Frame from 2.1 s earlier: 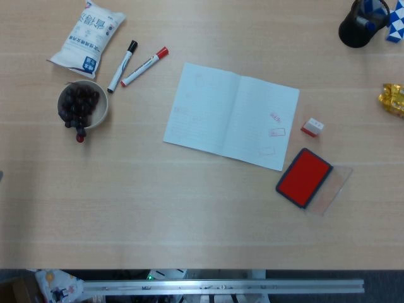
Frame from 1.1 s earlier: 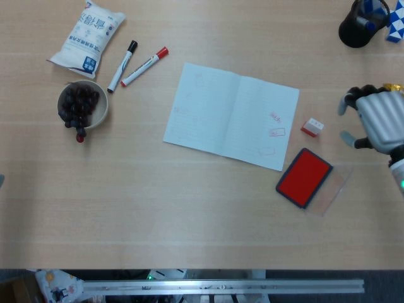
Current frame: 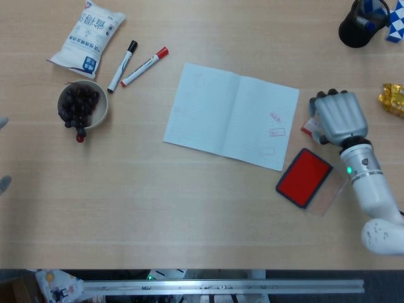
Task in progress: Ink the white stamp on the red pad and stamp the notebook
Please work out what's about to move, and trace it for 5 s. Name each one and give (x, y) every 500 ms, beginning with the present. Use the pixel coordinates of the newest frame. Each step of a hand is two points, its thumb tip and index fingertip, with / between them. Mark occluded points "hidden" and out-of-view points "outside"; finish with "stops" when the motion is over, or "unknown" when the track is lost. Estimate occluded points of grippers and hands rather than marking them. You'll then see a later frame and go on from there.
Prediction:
white stamp with red base: (312, 128) (313, 127) (314, 125) (313, 124) (309, 128) (302, 152) (309, 163) (312, 164) (311, 165) (312, 166) (306, 155)
right robot hand: (314, 133)/(312, 114) (316, 130)/(316, 115) (318, 128)/(319, 117) (316, 128)/(316, 117) (312, 131)/(313, 121) (306, 155)/(303, 145) (313, 166)/(309, 156) (316, 167)/(311, 157) (316, 168)/(311, 158) (317, 170)/(312, 160) (312, 159)/(309, 149)
left robot hand: (9, 178)/(6, 119) (9, 178)/(7, 119) (8, 179)/(6, 119) (8, 179)/(5, 119) (6, 179)/(4, 120) (8, 183)/(5, 123) (6, 187)/(4, 126) (7, 189)/(5, 129) stops

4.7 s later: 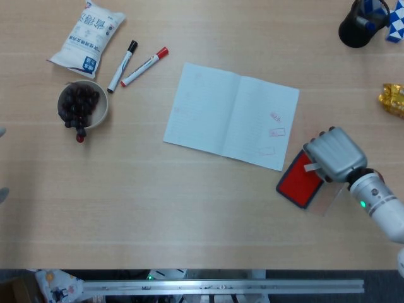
white stamp with red base: (312, 167) (301, 148) (272, 135) (259, 130) (255, 129) (252, 129) (252, 129) (254, 120) stops
right robot hand: (318, 170)/(313, 160) (309, 151)/(306, 141) (278, 138)/(276, 128) (264, 132)/(261, 123) (260, 131)/(256, 122) (256, 131)/(253, 122) (255, 131)/(251, 123) (258, 122)/(255, 113) stops

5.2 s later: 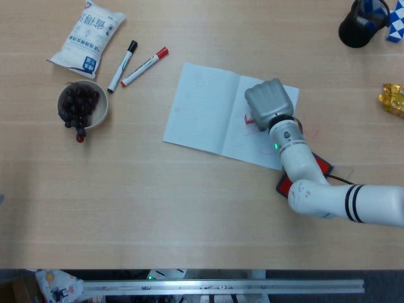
white stamp with red base: (253, 118) (254, 117) (263, 102) (298, 101) (313, 115) (318, 124) (319, 125) (319, 124) stops
right robot hand: (257, 120)/(254, 111) (258, 119)/(255, 110) (266, 105)/(264, 94) (302, 105)/(300, 94) (317, 118)/(315, 108) (322, 127)/(320, 117) (323, 129)/(321, 118) (323, 128)/(320, 116) (324, 128)/(319, 115) (326, 126)/(318, 109) (349, 118)/(339, 91)
left robot hand: (2, 196)/(0, 132) (2, 196)/(0, 132) (4, 196)/(0, 131) (8, 196)/(3, 131) (9, 199)/(5, 133) (10, 200)/(7, 135) (11, 200)/(8, 136) (11, 201)/(10, 136) (12, 201)/(11, 136) (12, 200)/(11, 135) (10, 189)/(5, 123)

